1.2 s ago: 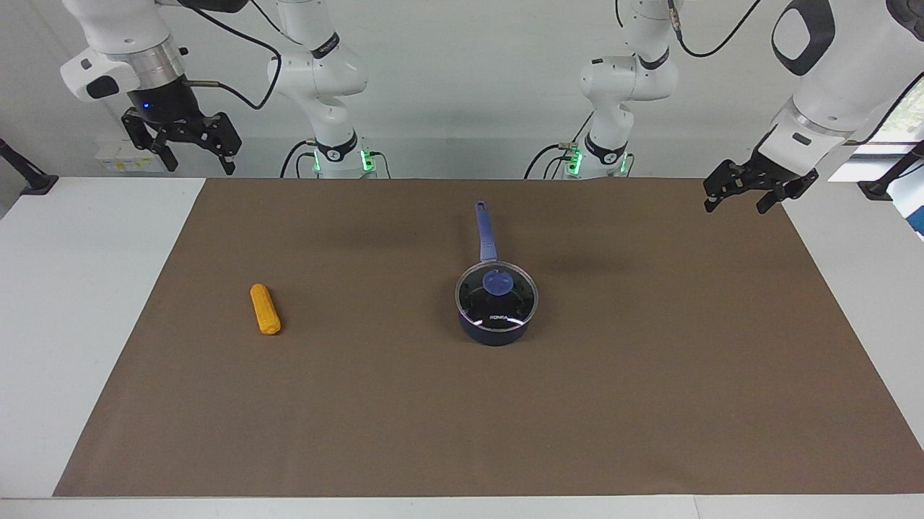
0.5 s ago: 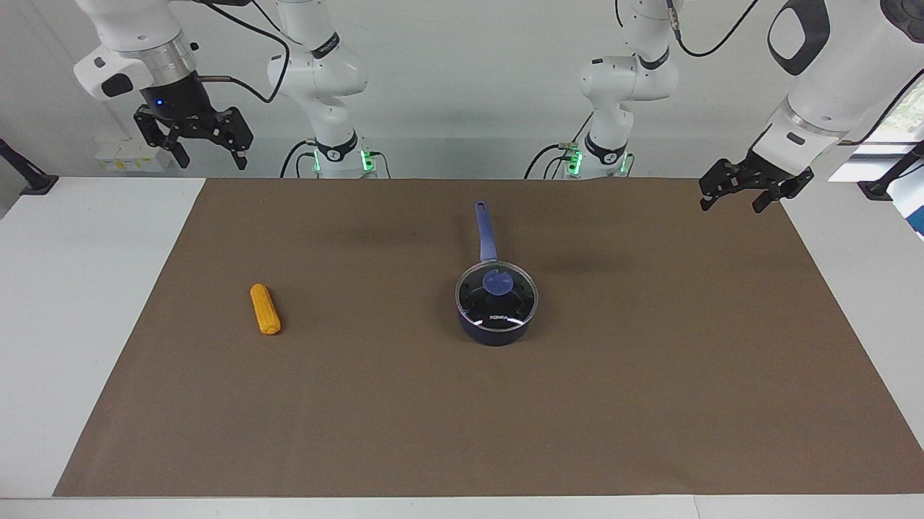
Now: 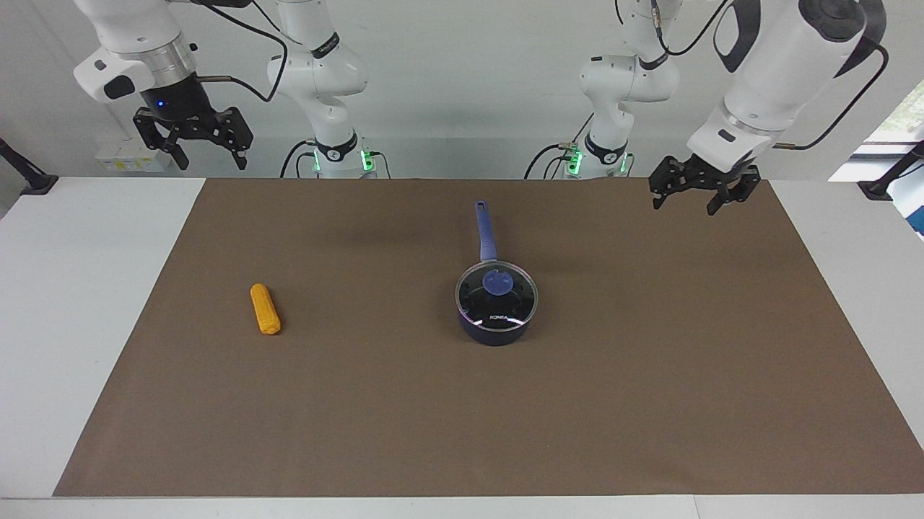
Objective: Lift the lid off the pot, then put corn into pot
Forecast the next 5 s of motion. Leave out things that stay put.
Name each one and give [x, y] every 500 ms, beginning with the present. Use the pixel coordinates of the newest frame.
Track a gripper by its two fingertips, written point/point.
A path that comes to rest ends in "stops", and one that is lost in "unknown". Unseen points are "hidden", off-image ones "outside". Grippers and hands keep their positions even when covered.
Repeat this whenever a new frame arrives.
yellow corn cob: [266, 308] [266, 308] [266, 308] [266, 308] [263, 312] [259, 314] [254, 313] [256, 288] [291, 261] [411, 263] [473, 283]
glass lid with blue knob: [497, 294] [497, 294] [497, 294] [497, 294] [497, 294] [497, 294] [499, 294] [528, 289] [578, 287] [643, 282] [672, 262]
robot's left gripper: [656, 206]/[706, 211] [579, 214]/[628, 221] [520, 247]/[566, 253] [481, 270]/[525, 273] [478, 282]/[521, 286] [478, 288]/[520, 290] [484, 290]/[514, 292] [498, 278]/[529, 279] [566, 279]/[599, 278] [635, 281]/[668, 282] [669, 247]/[701, 250]
robot's right gripper: [186, 166]/[241, 167] [201, 231]/[253, 219] [223, 310]/[266, 289] [237, 321]/[275, 298] [247, 322]/[273, 306] [255, 320]/[269, 312] [246, 320]/[260, 312] [233, 294]/[249, 287] [283, 262]/[300, 257] [404, 266]/[420, 263] [473, 281]/[489, 279]

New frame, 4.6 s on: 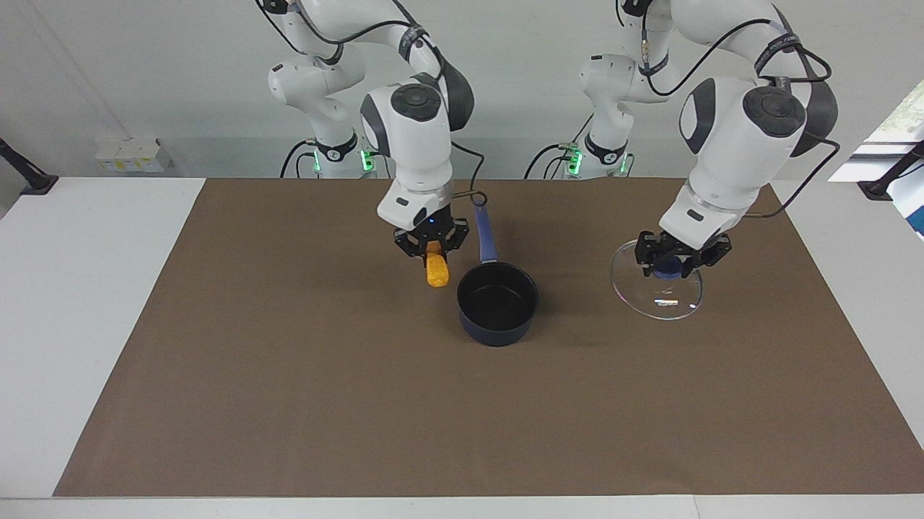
yellow corn cob: [436, 264] [483, 289] [502, 303] [495, 307] [489, 308] stops
glass lid with blue knob: [657, 280] [676, 258] [692, 255] [696, 265] [690, 272] stops
robot's left gripper: [646, 275]/[680, 275] [672, 246]/[703, 248] [688, 249]/[717, 251] [687, 264]/[714, 265] [685, 267]/[711, 269] [688, 268]/[727, 270] [693, 258]/[736, 259] [704, 218]/[752, 221] [713, 191]/[763, 195] stops
robot's right gripper: [424, 265]/[440, 263] [486, 289]/[501, 287] [491, 305]/[506, 302] [486, 306]/[500, 304] [470, 306]/[509, 299] [385, 278]/[434, 277] [294, 227]/[346, 227] [231, 196]/[285, 198] [198, 140]/[252, 144] [198, 147]/[252, 148] [195, 151]/[250, 153]

